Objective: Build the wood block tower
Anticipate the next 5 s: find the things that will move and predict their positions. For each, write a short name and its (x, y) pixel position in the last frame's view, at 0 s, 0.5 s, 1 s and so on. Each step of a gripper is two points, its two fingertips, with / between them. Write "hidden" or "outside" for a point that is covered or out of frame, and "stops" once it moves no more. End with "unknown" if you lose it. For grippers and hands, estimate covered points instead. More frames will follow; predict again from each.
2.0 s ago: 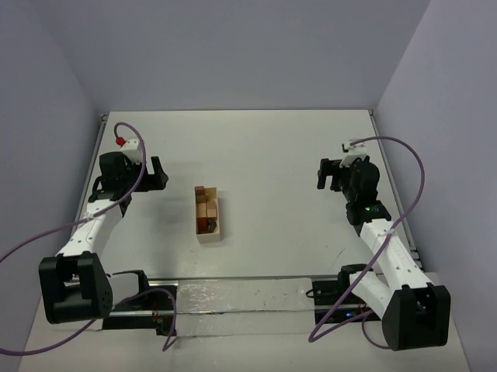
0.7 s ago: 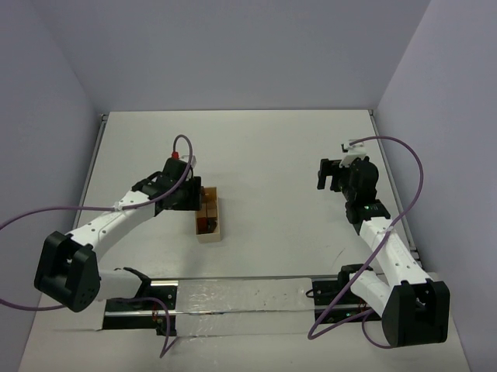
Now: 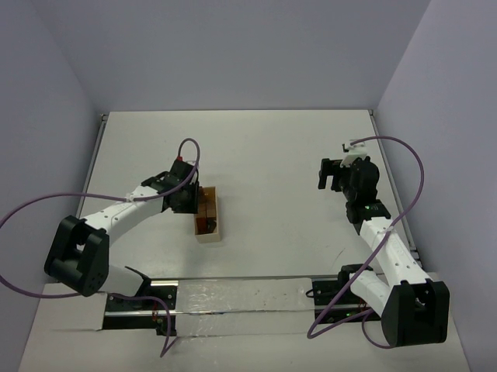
light wooden box: (207, 215) (201, 215) (197, 205) (201, 191) (204, 186) (209, 187) (211, 187) (202, 176) (210, 167) (205, 191) (193, 181)
long reddish-brown block: (200, 195) (198, 195) hidden hidden hidden hidden hidden hidden (235, 199) (235, 199) hidden
plain tan cube: (211, 213) (205, 213) hidden hidden hidden hidden hidden (214, 203) hidden hidden hidden
dark brown arch block: (212, 225) (204, 225) (193, 217) hidden hidden hidden hidden hidden (218, 219) stops
short brown wooden bar: (202, 210) (197, 210) hidden hidden hidden hidden hidden (238, 221) stops
red wooden wedge: (202, 224) (195, 223) (185, 215) hidden hidden hidden hidden (227, 239) stops
left gripper: (191, 212)/(197, 212) (190, 209)/(194, 209) (187, 202)/(191, 203) (196, 186)/(198, 190) (204, 180)/(205, 188) (214, 182)/(213, 191) (219, 182)/(217, 192) (207, 168)/(209, 178) (208, 160)/(211, 167) (196, 181)/(199, 186) (191, 176)/(195, 184)

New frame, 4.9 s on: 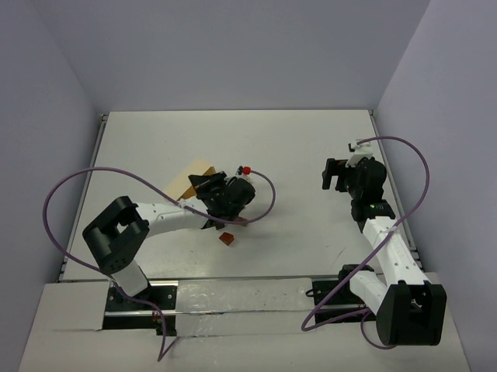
light wooden box: (191, 181) (205, 181) (210, 177) (190, 160) (155, 165) (119, 169) (109, 186) (98, 203) (89, 219) stops
left gripper: (189, 176)/(193, 184) (210, 174)/(212, 184) (217, 170)/(217, 181) (193, 152)/(197, 163) (149, 158)/(154, 164) (106, 164)/(111, 164) (97, 182)/(103, 182) (88, 201)/(94, 201) (83, 213)/(90, 210) (110, 179)/(120, 156) (179, 195)/(198, 180)

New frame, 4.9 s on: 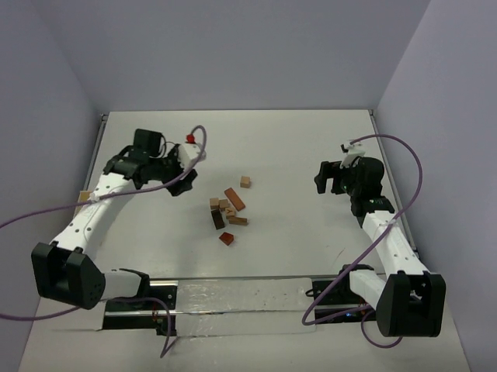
long reddish-brown block: (235, 199) (235, 199) (235, 199) hidden hidden (236, 201) (235, 208) (235, 211) (236, 206) (236, 202) (236, 202)
tan letter cube: (224, 205) (224, 205) (224, 205) (223, 205) (222, 205) (222, 205) (218, 213) (216, 217) stops
tan letter cube: (231, 212) (231, 212) (231, 212) (231, 212) (231, 212) (231, 212) (230, 217) (229, 221) stops
dark brown arch block: (218, 219) (218, 219) (218, 219) (218, 219) (218, 219) (218, 219) (216, 225) (213, 228) stops
left gripper: (174, 195)/(193, 178) (210, 196)/(229, 189) (214, 195)/(232, 197) (216, 196)/(235, 196) (219, 198)/(238, 194) (225, 202)/(239, 195) (230, 211)/(236, 202) (231, 216)/(235, 206) (233, 210)/(235, 201) (233, 206)/(239, 197) (228, 209)/(246, 199)

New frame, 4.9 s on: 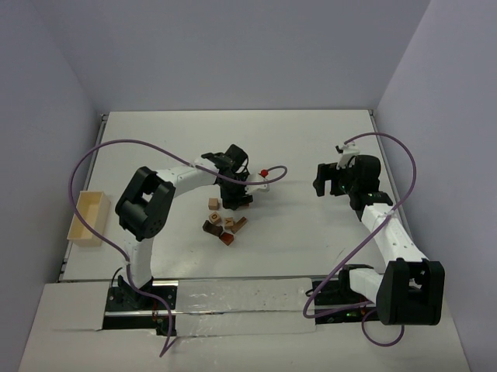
plain tan cube: (214, 204) (214, 204) (214, 204) (214, 204) (214, 204) (214, 204) (220, 201) (227, 198) stops
left gripper: (231, 209)/(249, 198) (215, 208)/(232, 199) (199, 207)/(215, 200) (185, 206)/(200, 201) (197, 207)/(209, 202) (209, 208)/(212, 199) (216, 205)/(219, 196) (222, 201)/(226, 192) (224, 200)/(229, 192) stops
right gripper: (319, 196)/(335, 195) (296, 188)/(312, 193) (274, 179)/(290, 191) (252, 171)/(269, 189) (252, 174)/(271, 185) (263, 181)/(280, 183) (267, 181)/(286, 184) (272, 182)/(291, 185) stops

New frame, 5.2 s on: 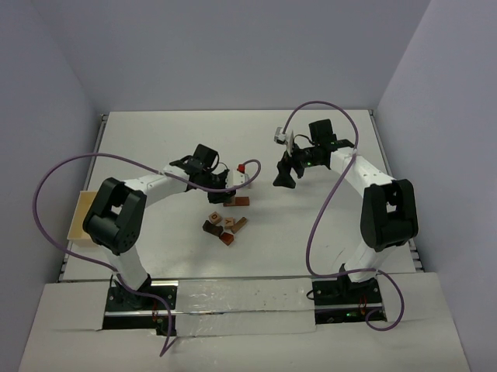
left gripper: (227, 202)/(232, 194) (225, 202)/(233, 193) (218, 197)/(229, 188) (203, 186)/(221, 178) (182, 190)/(203, 182) (176, 188)/(197, 178) stops
right gripper: (274, 184)/(294, 188) (274, 185)/(294, 188) (272, 183)/(292, 186) (268, 179)/(288, 180) (249, 179)/(266, 185) (241, 178)/(258, 184) (238, 177)/(254, 181) (240, 181)/(252, 182) (243, 181)/(254, 182) (246, 180)/(257, 182) (246, 185)/(256, 187)

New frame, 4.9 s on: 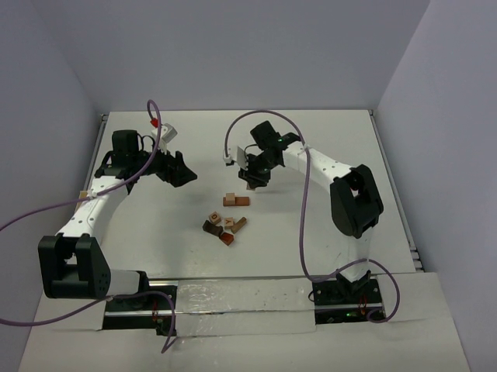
plain tan cube: (252, 184) (247, 193) (244, 195) (241, 198) stops
left gripper: (175, 187)/(197, 177) (175, 187)/(197, 177) (175, 187)/(197, 177) (175, 187)/(197, 177) (175, 187)/(197, 177) (175, 187)/(197, 177) (175, 187)/(197, 177) (178, 191)/(199, 182) (183, 199)/(203, 190) (193, 212)/(211, 199) (208, 228)/(223, 208)
right gripper: (246, 184)/(257, 186) (242, 192)/(252, 194) (239, 194)/(249, 196) (236, 196)/(247, 199) (235, 197)/(245, 200) (234, 197)/(245, 200) (231, 197)/(246, 201) (236, 196)/(254, 200) (248, 192)/(266, 197) (262, 190)/(281, 195) (274, 190)/(292, 196)

